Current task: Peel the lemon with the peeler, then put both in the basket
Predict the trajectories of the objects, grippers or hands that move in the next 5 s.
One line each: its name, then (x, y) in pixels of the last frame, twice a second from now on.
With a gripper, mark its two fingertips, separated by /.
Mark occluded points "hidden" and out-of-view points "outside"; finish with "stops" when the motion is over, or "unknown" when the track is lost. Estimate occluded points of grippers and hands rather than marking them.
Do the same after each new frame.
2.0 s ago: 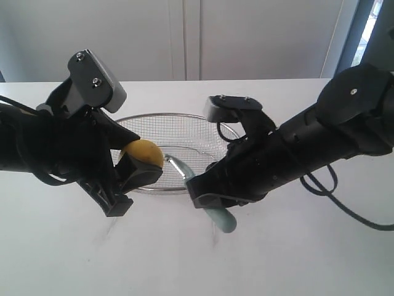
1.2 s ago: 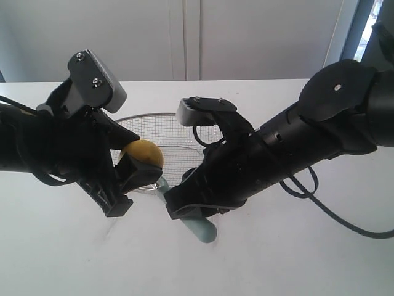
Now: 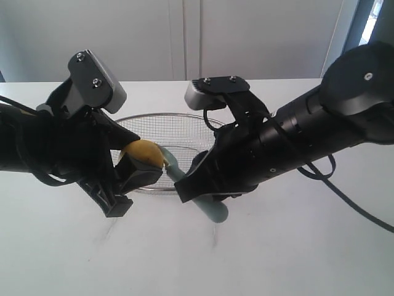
yellow lemon: (142, 157) (142, 157) (142, 157) (142, 157) (142, 158) (133, 144) (131, 142) (132, 143) (132, 143) (132, 143) (131, 134)
teal peeler: (191, 184) (199, 166) (221, 145) (271, 99) (279, 101) (250, 98) (221, 119) (195, 145) (176, 161) (151, 165) (151, 165)
robot's left gripper: (137, 143)/(164, 174) (137, 143)/(164, 174) (137, 143)/(164, 174) (137, 143)/(164, 174) (137, 145)/(164, 176) (126, 121)/(153, 157) (127, 125)/(153, 162) (127, 125)/(154, 162) (127, 125)/(154, 162) (127, 125)/(154, 162) (126, 121)/(153, 157)
robot's right gripper: (179, 192)/(193, 185) (192, 169)/(206, 162) (195, 159)/(210, 152) (261, 100)/(278, 90) (277, 107)/(294, 98) (250, 106)/(266, 98) (196, 105)/(209, 99) (190, 145)/(202, 139) (186, 156)/(206, 145) (241, 124)/(242, 124) (292, 113)/(292, 113)

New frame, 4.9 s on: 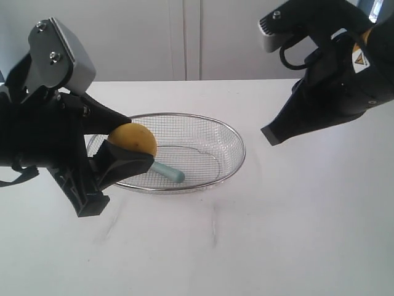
yellow lemon: (132, 143) (124, 96) (153, 122) (170, 138) (179, 147) (185, 153) (181, 152) (176, 150) stops
robot's left gripper: (127, 125)/(154, 162) (115, 86)/(149, 108) (161, 119)/(187, 126) (160, 138)/(186, 144) (160, 139)/(189, 146) (157, 102)/(184, 109) (73, 87)/(76, 88) outside outside outside outside

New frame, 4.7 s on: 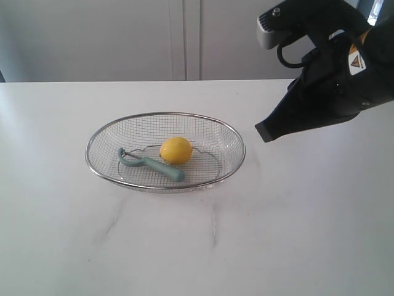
robot's right gripper: (288, 111)/(288, 111) (288, 111)/(288, 111) (288, 110)/(288, 110) (288, 110)/(288, 110) (288, 110)/(288, 110) (288, 110)/(288, 110) (312, 98)/(312, 98) (371, 187)/(371, 187) outside outside outside

